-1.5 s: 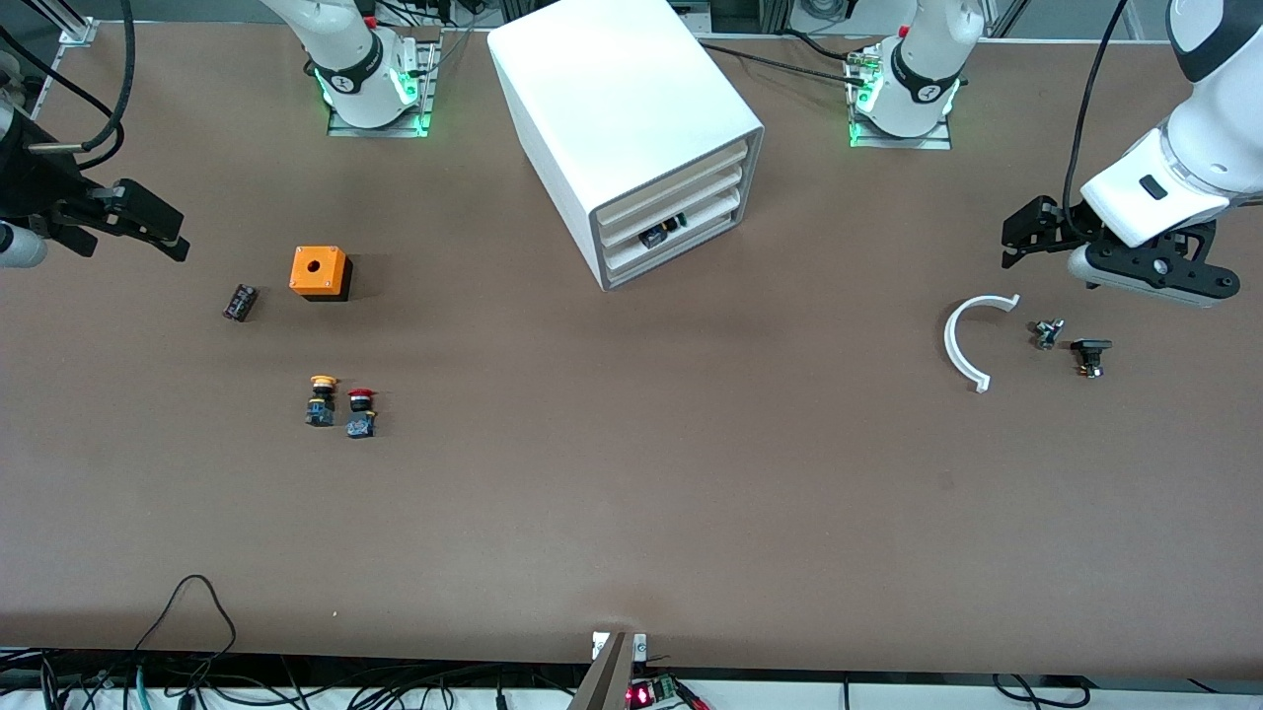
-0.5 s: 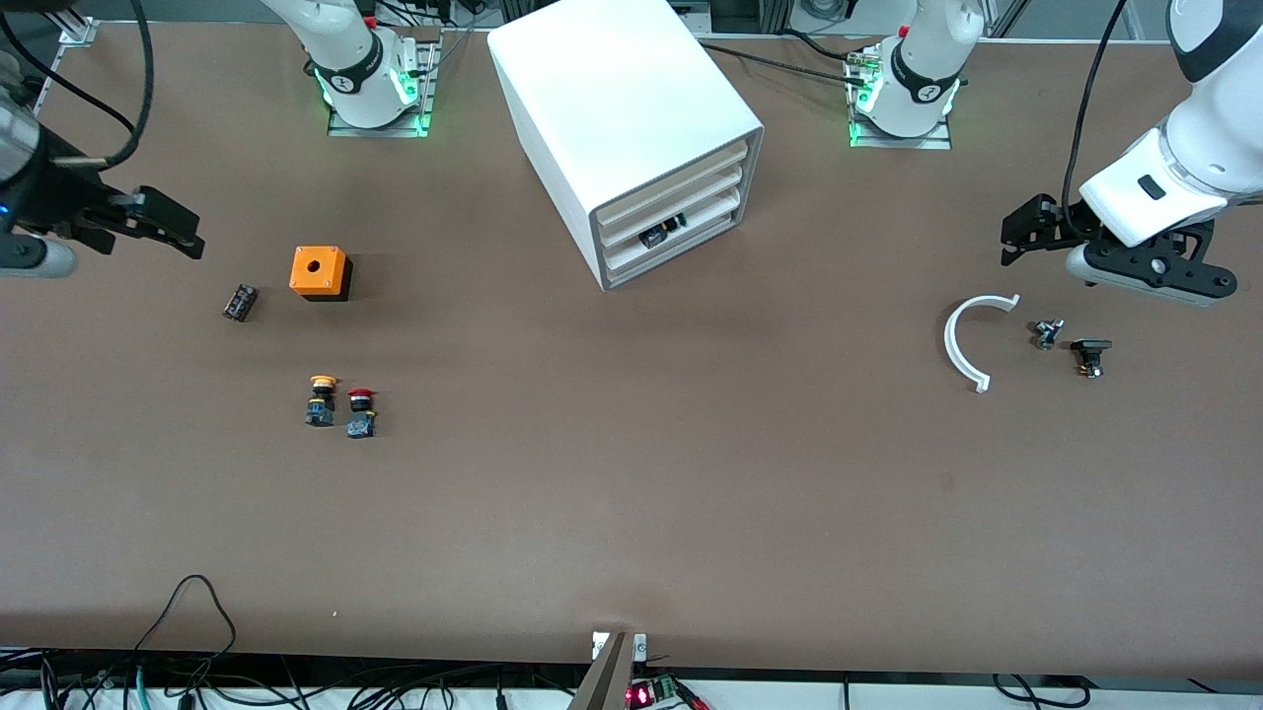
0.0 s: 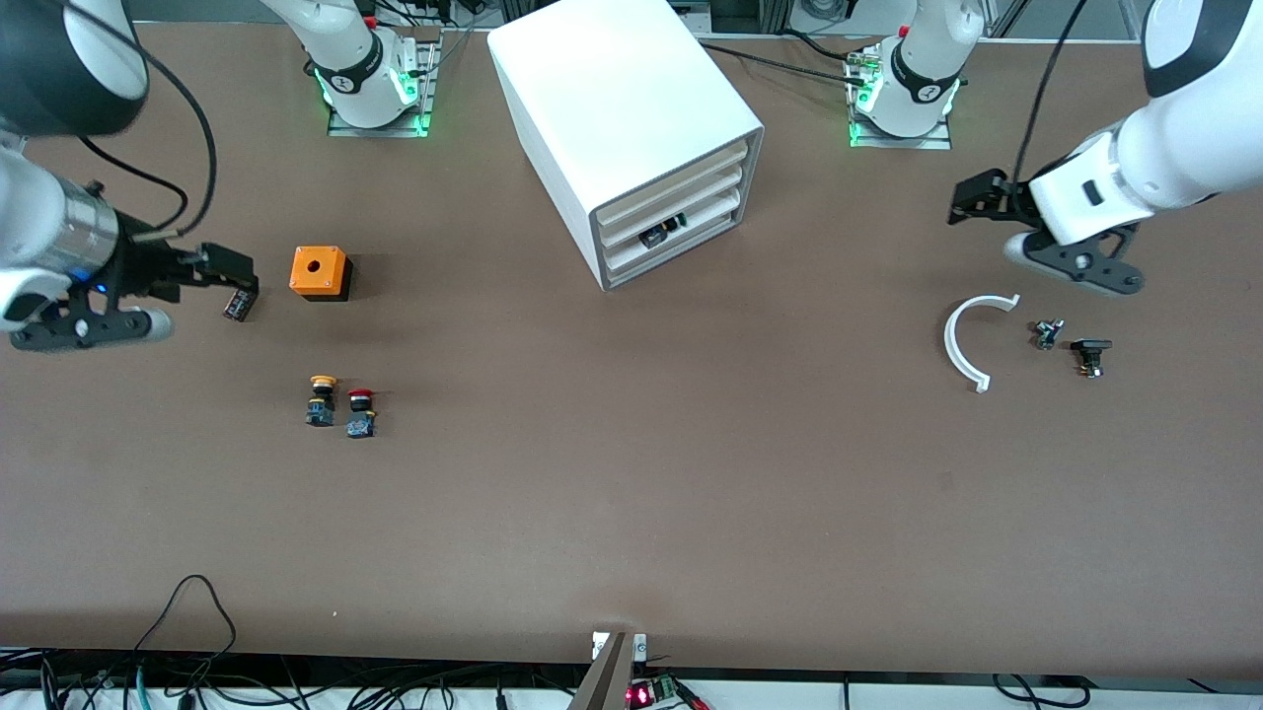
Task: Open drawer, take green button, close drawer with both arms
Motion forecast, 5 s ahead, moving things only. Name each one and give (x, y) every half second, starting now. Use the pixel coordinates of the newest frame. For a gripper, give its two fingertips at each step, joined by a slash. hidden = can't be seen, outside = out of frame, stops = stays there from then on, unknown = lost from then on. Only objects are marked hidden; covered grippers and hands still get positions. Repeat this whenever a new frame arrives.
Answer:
green push button: (661, 231) (661, 231) (661, 231) (661, 231) (661, 231) (661, 231) (661, 231) (661, 231) (669, 236) (707, 295) (718, 316)
white drawer: (637, 197) (637, 197) (637, 197) (637, 197) (637, 197) (637, 197) (637, 197) (637, 197) (639, 201) (682, 255) (696, 273)
robot's left gripper: (953, 218)/(1018, 242) (867, 199)/(908, 234) (781, 215)/(802, 248) (741, 228)/(748, 255) (726, 223)/(729, 244) (711, 220)/(714, 239) (701, 214)/(703, 229) (686, 214)/(687, 219) (696, 223)/(696, 229) (738, 282)/(739, 288) (748, 303)/(751, 321)
robot's right gripper: (180, 294)/(252, 287) (214, 324)/(282, 317) (278, 320)/(346, 323) (339, 306)/(404, 321) (383, 305)/(444, 331) (409, 309)/(467, 341) (450, 312)/(501, 350) (477, 317)/(524, 358) (513, 321)/(554, 365) (564, 314)/(602, 360) (625, 315)/(658, 360)

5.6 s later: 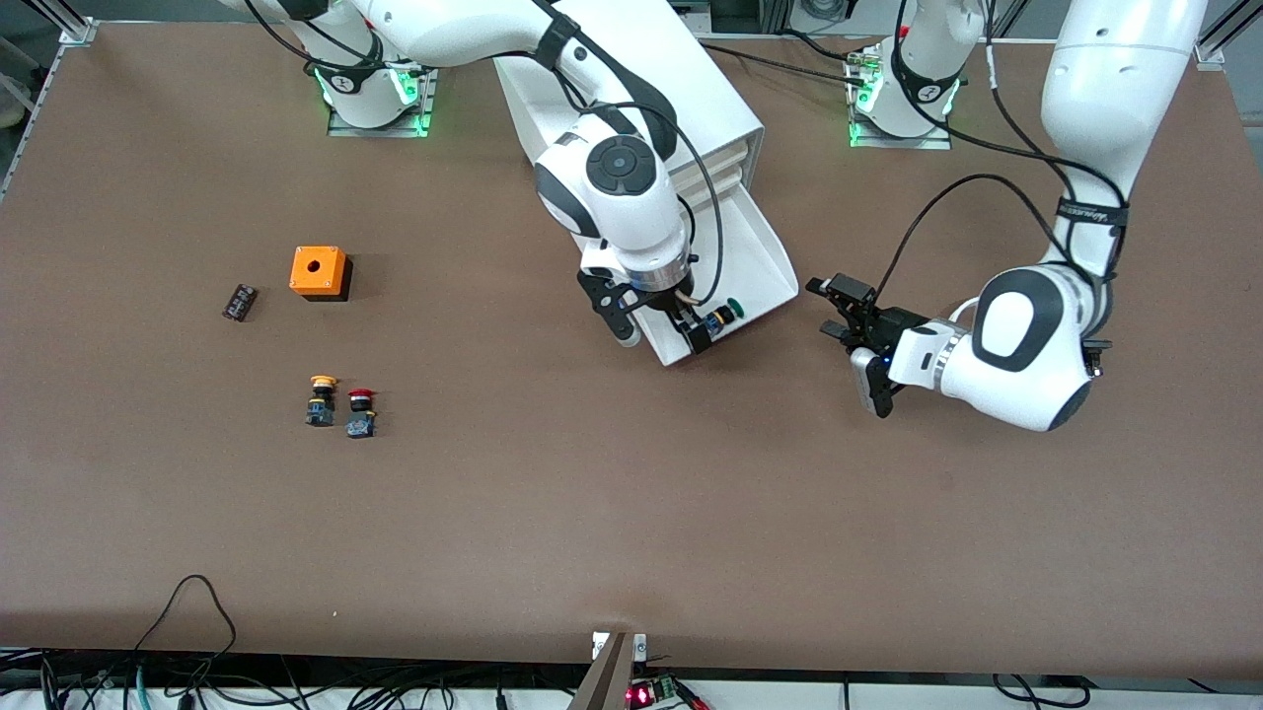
green push button: (718, 318) (718, 318) (718, 318) (718, 318) (718, 318) (701, 325) (623, 343) (512, 362) (433, 381) (400, 397) (399, 398)
white drawer: (697, 274) (697, 274) (697, 274) (697, 274) (697, 274) (697, 274) (697, 274) (697, 274) (695, 272) (680, 251) (660, 225)
robot's left gripper: (808, 284)/(821, 323) (861, 253)/(903, 285) (897, 247)/(969, 270) (937, 298)/(1016, 315) (929, 318)/(1008, 326) (914, 365)/(985, 359) (849, 409)/(907, 389) (773, 391)/(820, 368) (737, 363)/(782, 340) (706, 330)/(751, 309) (673, 292)/(718, 273)
robot's right gripper: (665, 307)/(696, 349) (676, 309)/(706, 348) (685, 306)/(714, 345) (693, 313)/(715, 340) (701, 322)/(712, 336) (683, 332)/(697, 345) (601, 352)/(618, 365) (486, 380)/(509, 383) (416, 403)/(438, 401) (384, 418)/(404, 416) (387, 412)/(406, 411)

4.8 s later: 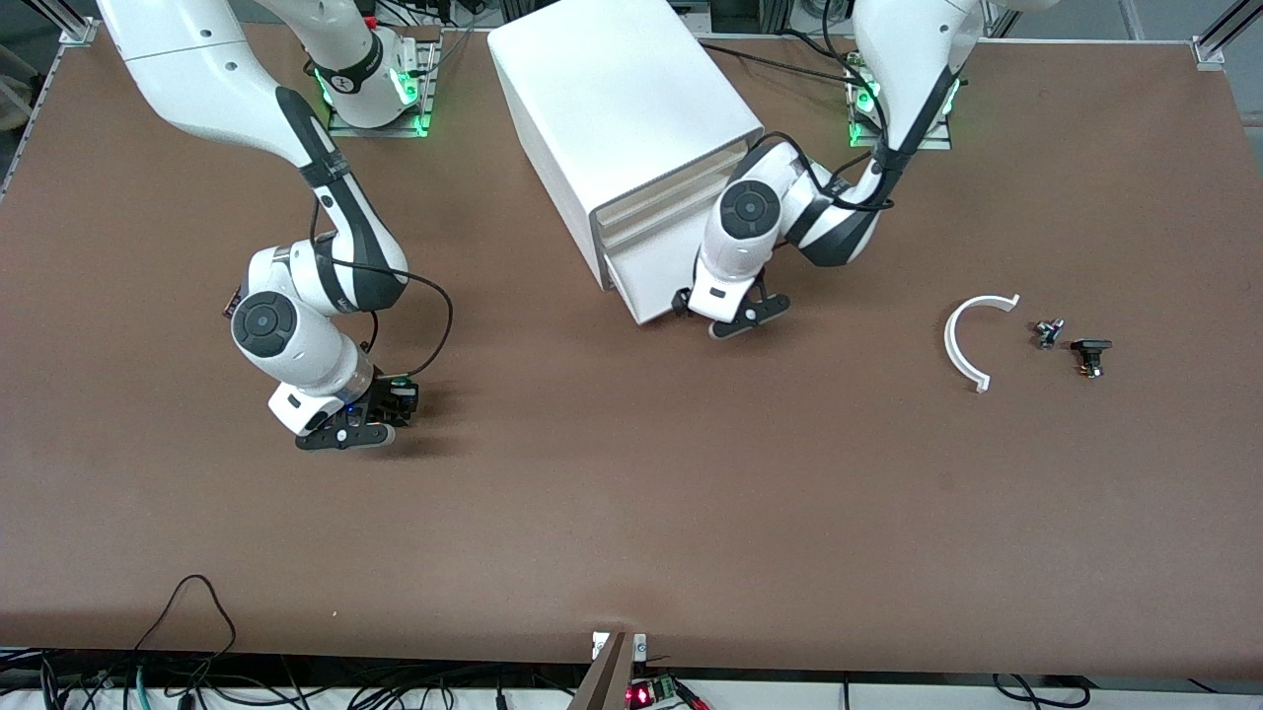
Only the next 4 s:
white drawer: (667, 233) (653, 216) (639, 200) stops
robot's left gripper: (689, 311)/(734, 291) (665, 276)/(710, 256) (651, 256)/(695, 234) (654, 254)/(698, 232) (728, 270)/(786, 253) (857, 306)/(930, 312) (979, 307)/(1055, 327) (1023, 278)/(1101, 297) (1023, 254)/(1100, 274)
robot's right gripper: (384, 416)/(404, 414) (382, 413)/(403, 412) (318, 411)/(373, 410) (235, 386)/(300, 384) (193, 346)/(263, 344) (138, 299)/(215, 297) (93, 271)/(177, 268) (67, 261)/(156, 258) (65, 262)/(154, 260)

